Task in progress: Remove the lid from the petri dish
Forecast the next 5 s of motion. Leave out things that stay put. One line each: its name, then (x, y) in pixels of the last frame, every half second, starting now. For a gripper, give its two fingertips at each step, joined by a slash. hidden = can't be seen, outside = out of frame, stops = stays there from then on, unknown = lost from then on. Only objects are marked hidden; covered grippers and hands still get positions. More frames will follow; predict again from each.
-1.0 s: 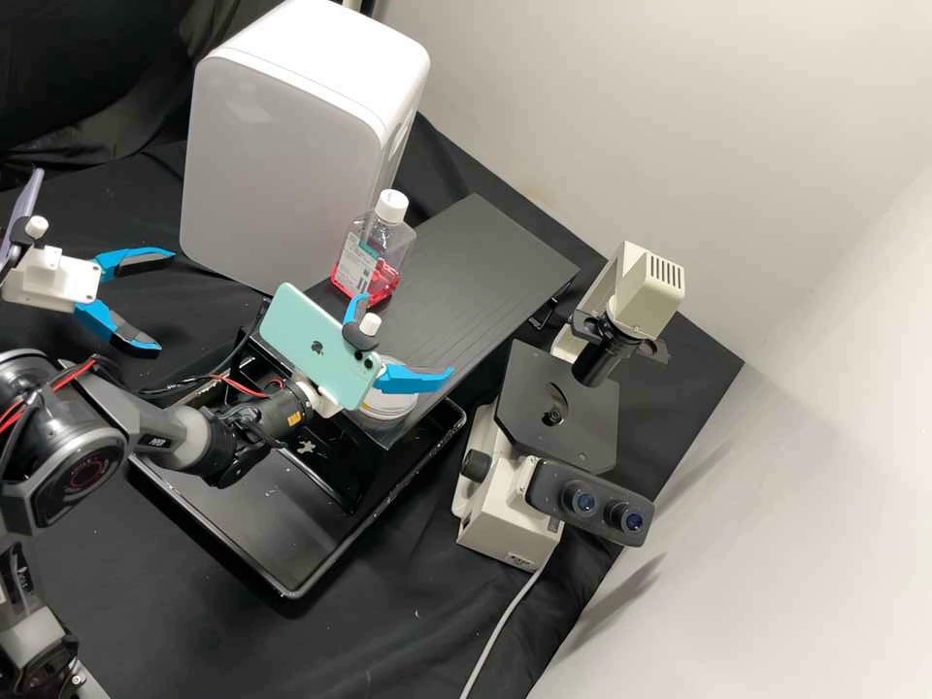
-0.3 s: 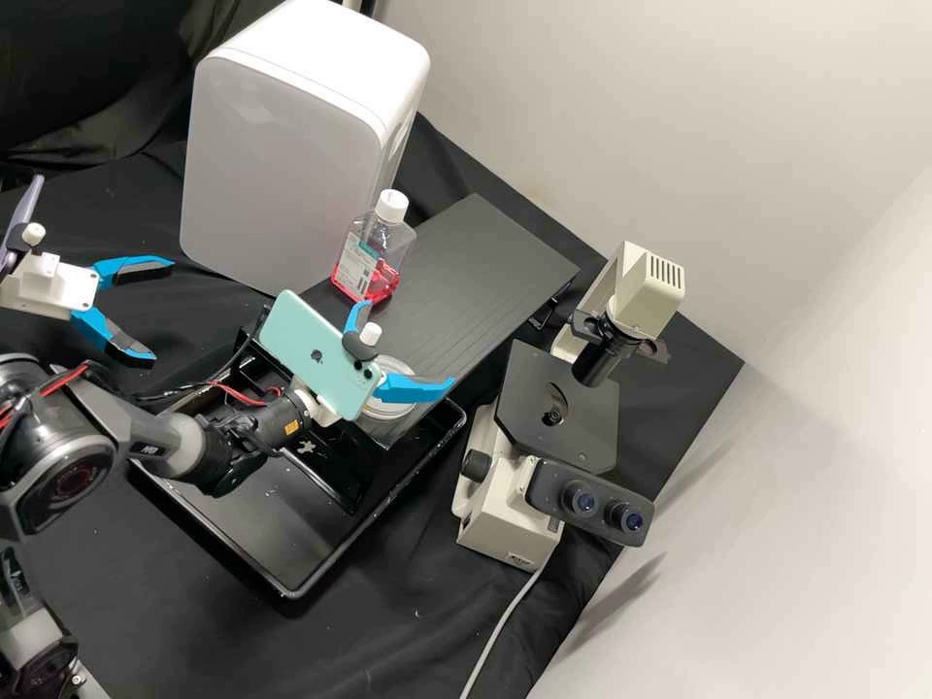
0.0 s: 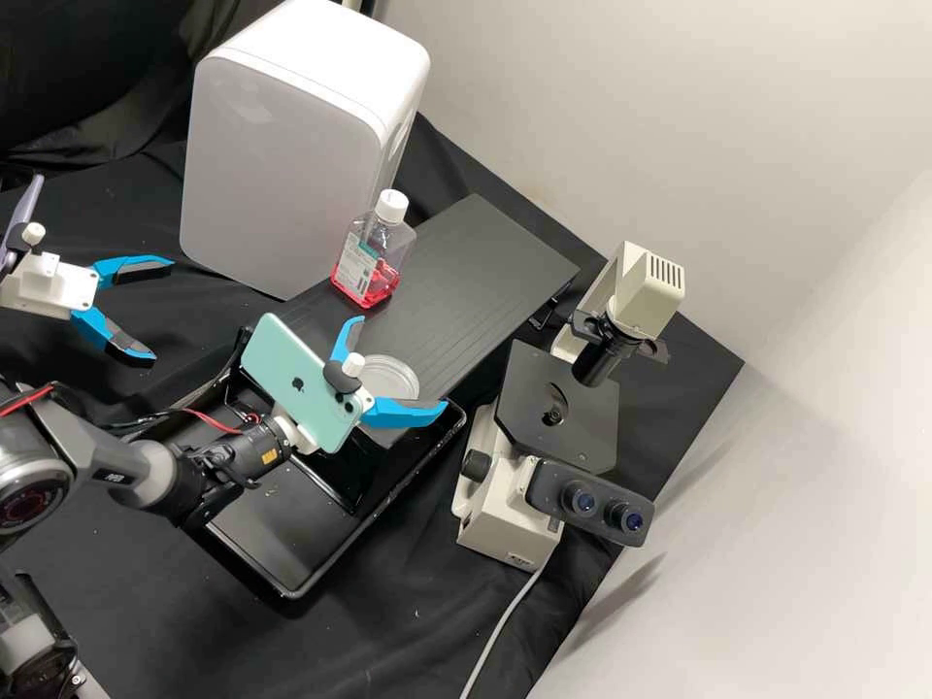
robot's right gripper: (442, 410)/(359, 322) (420, 452)/(344, 360) (423, 447)/(351, 355) (421, 408)/(340, 327) (421, 405)/(339, 326) (428, 424)/(350, 342) (424, 410)/(360, 343) (418, 399)/(363, 344) (418, 399)/(363, 344) (426, 400)/(371, 340) (408, 368)/(348, 308)

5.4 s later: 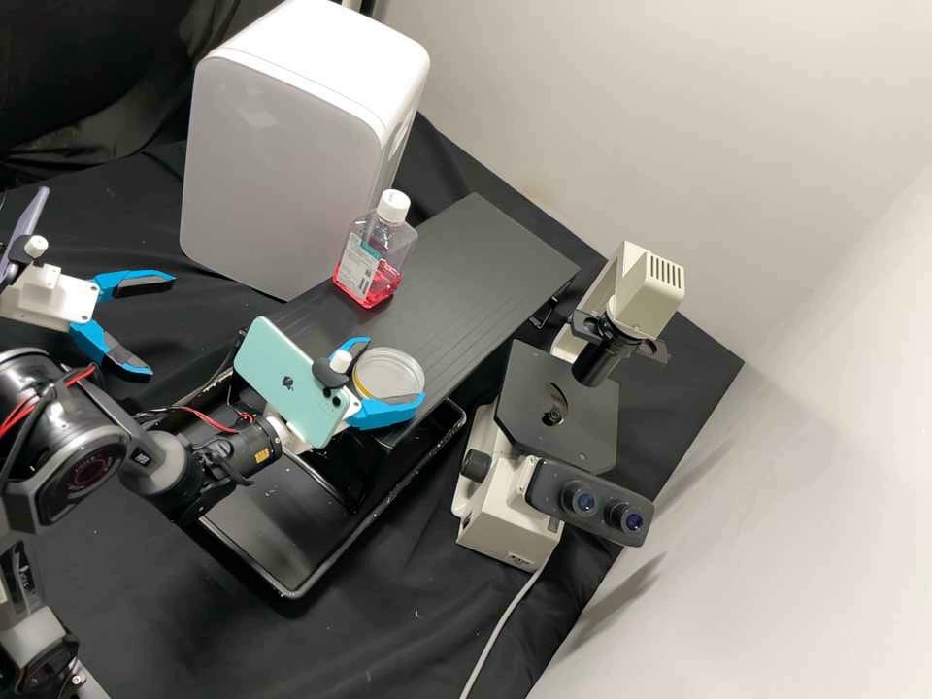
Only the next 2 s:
clear petri dish lid: (389, 376) (391, 377) (398, 376) (392, 357) (349, 333)
robot's right gripper: (418, 399)/(363, 344) (417, 400)/(361, 345) (432, 396)/(376, 331) (367, 343)/(302, 294) (368, 358)/(306, 309)

